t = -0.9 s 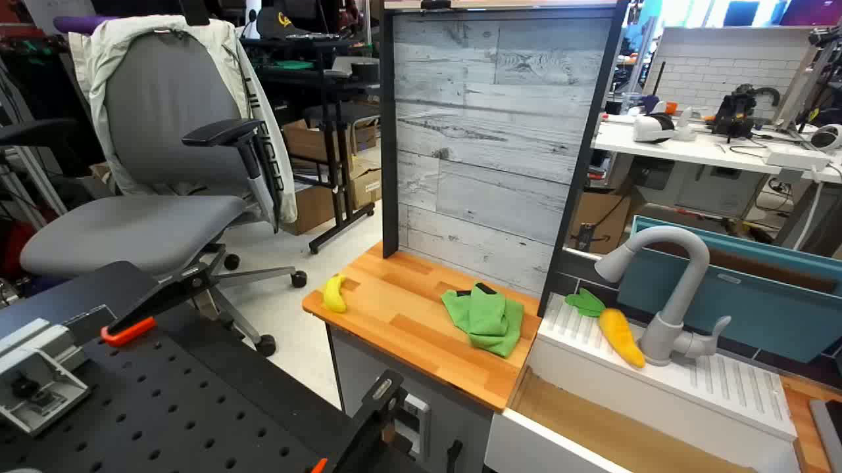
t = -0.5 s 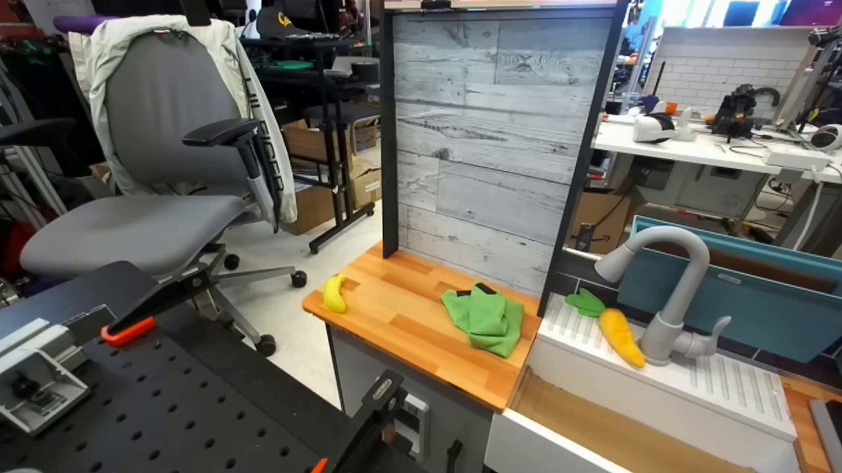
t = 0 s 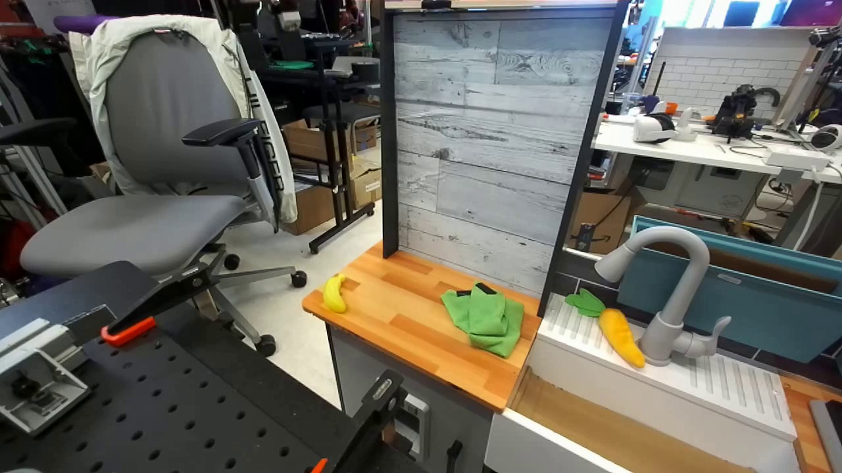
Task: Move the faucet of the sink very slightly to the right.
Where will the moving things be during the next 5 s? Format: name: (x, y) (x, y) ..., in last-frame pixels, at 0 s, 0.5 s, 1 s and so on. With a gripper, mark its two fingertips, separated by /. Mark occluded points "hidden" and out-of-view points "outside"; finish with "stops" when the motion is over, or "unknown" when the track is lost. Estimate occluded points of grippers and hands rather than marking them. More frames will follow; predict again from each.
gripper: (296, 56)/(261, 65) (389, 142)/(347, 144) (491, 204)/(443, 190) (539, 241)/(496, 208) (573, 277)/(534, 233) (608, 281)/(572, 233) (633, 265)/(607, 220) (620, 252)/(606, 214) (629, 263)/(623, 226) (633, 276)/(629, 253) (633, 269)/(630, 259)

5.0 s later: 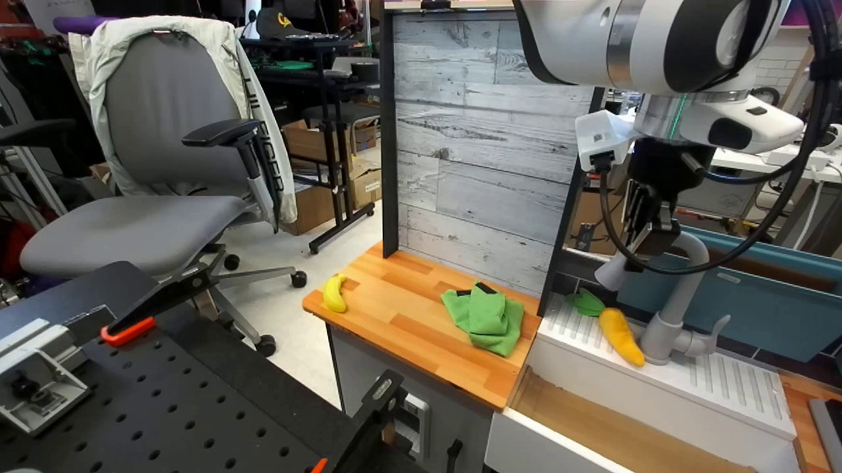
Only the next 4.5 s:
gripper: (633, 269)/(630, 259) (637, 268)/(629, 257) (639, 268)/(629, 257) (645, 287)/(634, 275) (645, 290)/(633, 278) (648, 296)/(636, 282) (647, 296)/(635, 280) (663, 320)/(629, 275) (668, 338)/(626, 282) (688, 336)/(638, 274)

